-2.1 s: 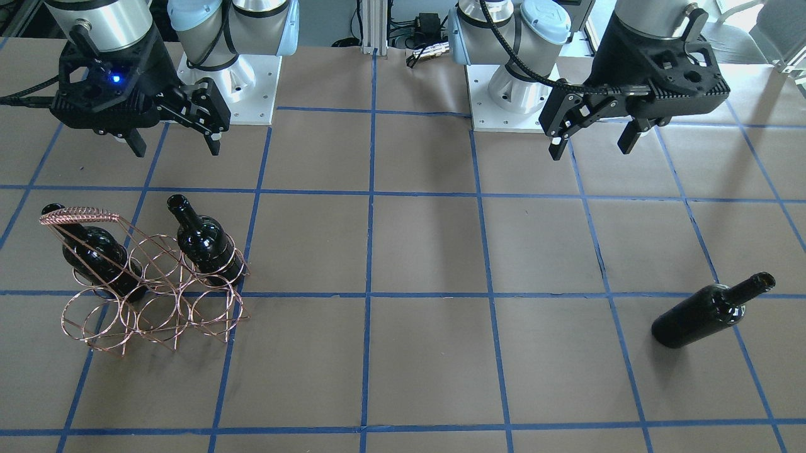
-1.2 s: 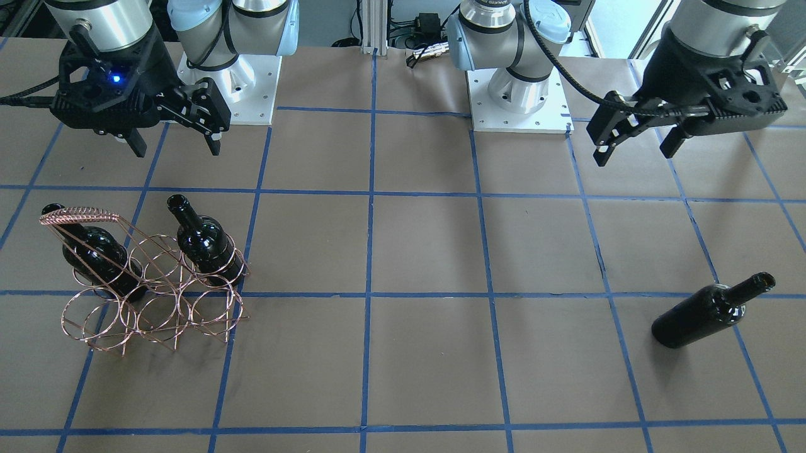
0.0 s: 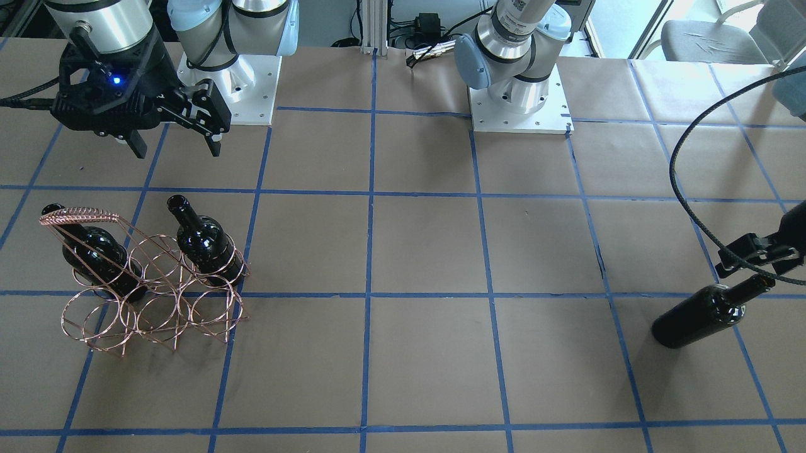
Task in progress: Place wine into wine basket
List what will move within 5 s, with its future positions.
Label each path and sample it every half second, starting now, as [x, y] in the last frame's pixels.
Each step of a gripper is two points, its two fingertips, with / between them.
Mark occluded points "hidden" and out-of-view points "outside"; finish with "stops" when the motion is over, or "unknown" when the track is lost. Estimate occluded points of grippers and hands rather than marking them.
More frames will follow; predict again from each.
dark wine bottle: [705, 313] [705, 313] [705, 313] [686, 296] [662, 273] [639, 250] [559, 228] [465, 206] [419, 187] [422, 192] [422, 194]
robot's left gripper: [772, 271]/[720, 274] [772, 287]/[722, 289] [767, 291]/[722, 292] [755, 291]/[734, 292] [749, 280]/[730, 280] [697, 235]/[680, 235] [599, 206]/[582, 208] [480, 175]/[462, 178] [430, 154]/[412, 156] [435, 161]/[417, 162] [434, 166]/[417, 168]

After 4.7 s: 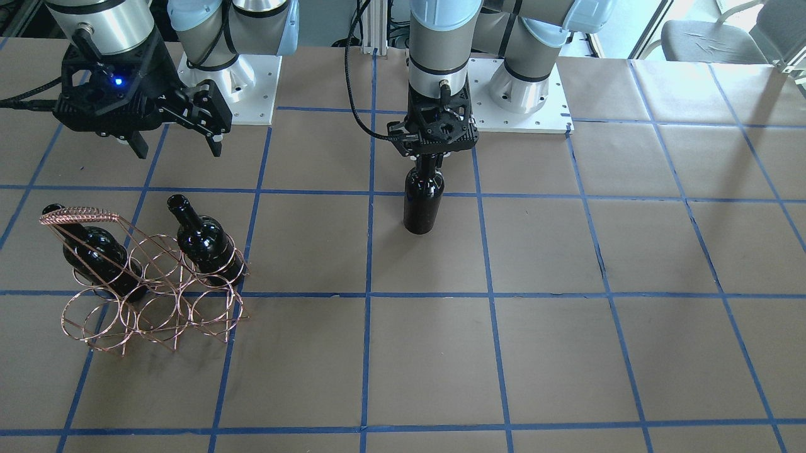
dark wine bottle: [423, 194] [422, 194] [422, 194] [422, 194] [422, 194] [422, 194] [422, 194] [421, 194] [420, 194] [405, 189] [367, 177]
robot's left gripper: [435, 163]/[418, 165] [435, 165]/[416, 167] [476, 132]/[421, 137] [579, 130]/[517, 132] [587, 127]/[525, 121] [593, 122]/[532, 117] [627, 113]/[562, 116] [649, 118]/[584, 124] [650, 121]/[588, 128] [645, 120]/[583, 127] [643, 120]/[581, 126]
robot's right gripper: [214, 152]/[144, 153] [213, 154]/[143, 155] [215, 154]/[145, 155] [284, 150]/[219, 150] [406, 150]/[349, 147] [443, 145]/[392, 142] [445, 155]/[395, 152] [443, 161]/[397, 158] [434, 163]/[407, 162] [429, 163]/[412, 162] [376, 143]/[356, 142]

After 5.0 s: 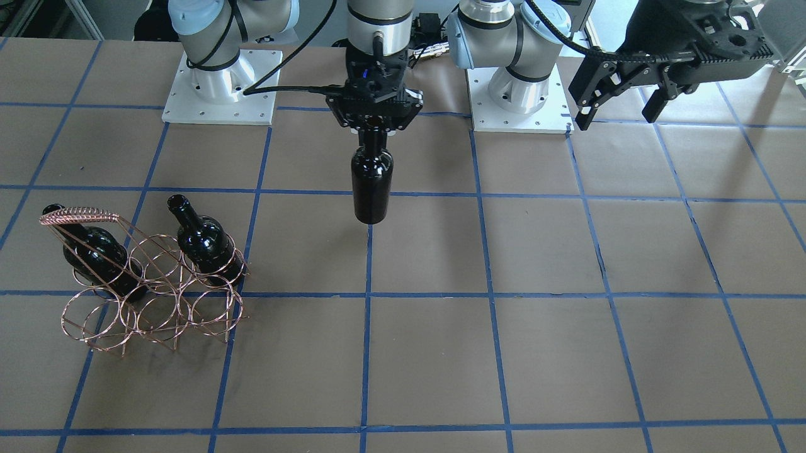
dark wine bottle: [371, 177] [246, 164] [157, 173] [125, 198] [127, 224] [135, 234] [142, 243] [149, 251] stops
robot's left gripper: [643, 120]/[582, 126] [619, 123]/[558, 128] [584, 123]/[522, 125] stops
robot's right gripper: [379, 144]/[360, 143] [239, 123]/[216, 123] [131, 123]/[107, 125] [88, 167]/[60, 169] [95, 186]/[69, 189] [103, 198]/[77, 200] [119, 208]/[95, 210] [129, 223]/[107, 226] [137, 227]/[93, 229] [131, 154]/[58, 154] [196, 108]/[123, 106]

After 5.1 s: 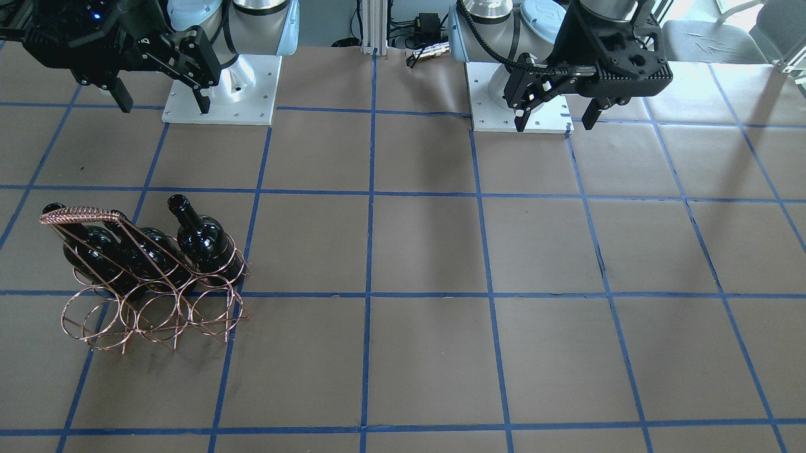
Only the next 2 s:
robot's right gripper: [201, 109]/[128, 107] [209, 113]/[136, 115] [207, 114]/[135, 117] [209, 115]/[137, 117] [212, 116]/[142, 119]

